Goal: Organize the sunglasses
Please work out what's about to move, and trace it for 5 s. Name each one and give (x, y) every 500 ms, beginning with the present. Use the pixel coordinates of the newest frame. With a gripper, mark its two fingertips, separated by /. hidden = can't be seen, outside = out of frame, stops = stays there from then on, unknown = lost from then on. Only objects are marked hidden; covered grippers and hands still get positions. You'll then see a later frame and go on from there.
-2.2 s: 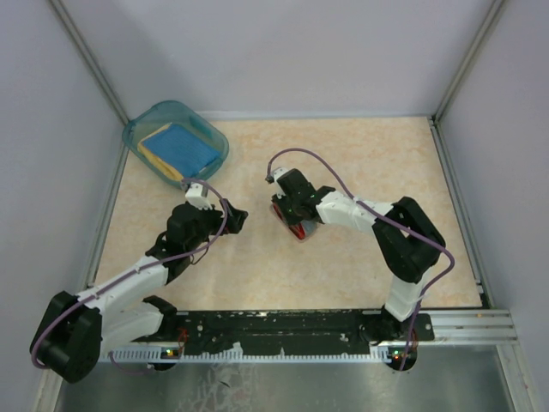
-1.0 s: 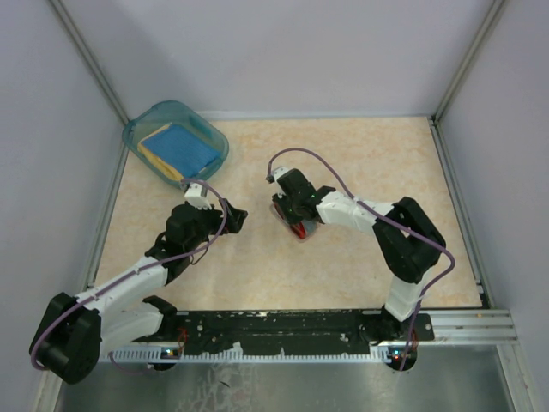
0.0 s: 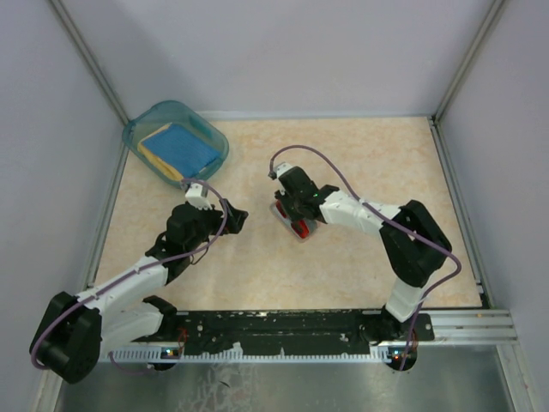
robot's right gripper: (289, 214)/(294, 211) (290, 213)/(295, 210) (283, 210)/(288, 207) (276, 220)/(281, 217) (278, 221)/(284, 217) (279, 222)/(285, 218) (280, 223)/(284, 219) (279, 220)/(282, 218) stops

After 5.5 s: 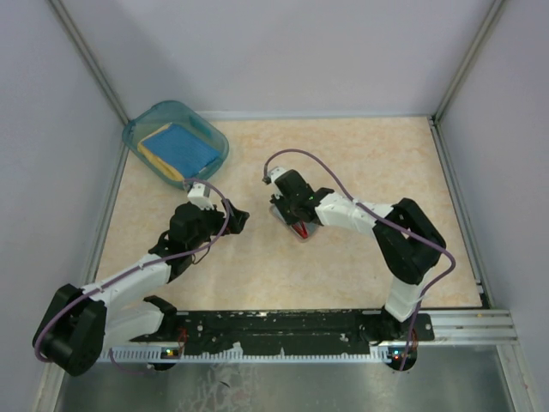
robot's left gripper: (224, 213)/(247, 213) (224, 213)/(247, 213) (225, 214)/(247, 214) (226, 216)/(249, 216) (233, 211)/(255, 212) (242, 207)/(264, 209) (248, 213)/(271, 217) (248, 218)/(271, 222) (253, 217)/(276, 221) (255, 219)/(278, 223) (257, 222)/(279, 226)
robot's right gripper: (285, 217)/(286, 216) (283, 219)/(284, 218) (282, 220)/(285, 218) (282, 217)/(285, 214) (288, 203)/(289, 202) (294, 211)/(297, 209) (295, 210)/(297, 209) (297, 213)/(298, 213) (298, 215)/(298, 214) (297, 212)/(298, 212) (297, 210)/(298, 209)

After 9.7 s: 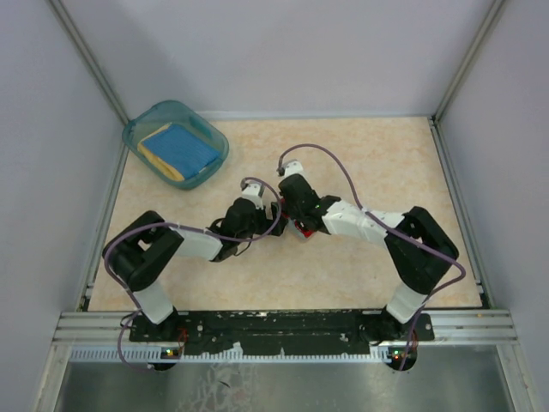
robot's left gripper: (264, 216)/(287, 220) (249, 213)/(274, 215) (244, 223)/(268, 225) (248, 226)/(273, 231) (252, 223)/(277, 229) (256, 220)/(281, 226) stops
robot's right gripper: (295, 206)/(296, 205) (298, 203)/(304, 201) (309, 200)/(326, 197) (311, 197)/(341, 193) (312, 198)/(341, 195) (310, 196)/(339, 194) (309, 196)/(338, 194) (306, 199)/(335, 196) (303, 199)/(331, 195) (299, 199)/(328, 195) (301, 205)/(329, 202)

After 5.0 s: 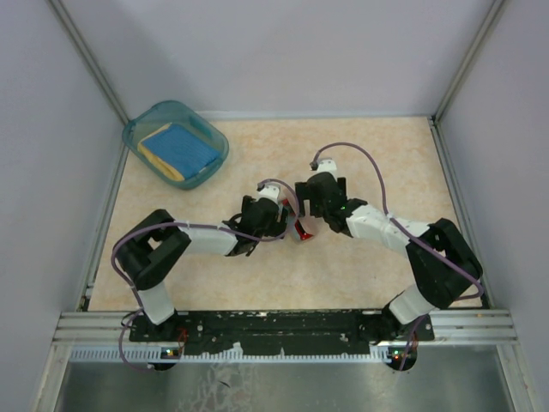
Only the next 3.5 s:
robot's left gripper: (257, 217)/(283, 224) (258, 216)/(283, 223) (258, 216)/(283, 222) (246, 222)/(272, 227) (226, 237)/(252, 239) (217, 242)/(241, 242) stops
robot's right gripper: (301, 205)/(329, 202) (300, 207)/(328, 203) (296, 214)/(324, 209) (301, 207)/(330, 204) (320, 227)/(348, 226) (332, 229)/(358, 231) (340, 228)/(366, 230) (339, 229)/(366, 230)

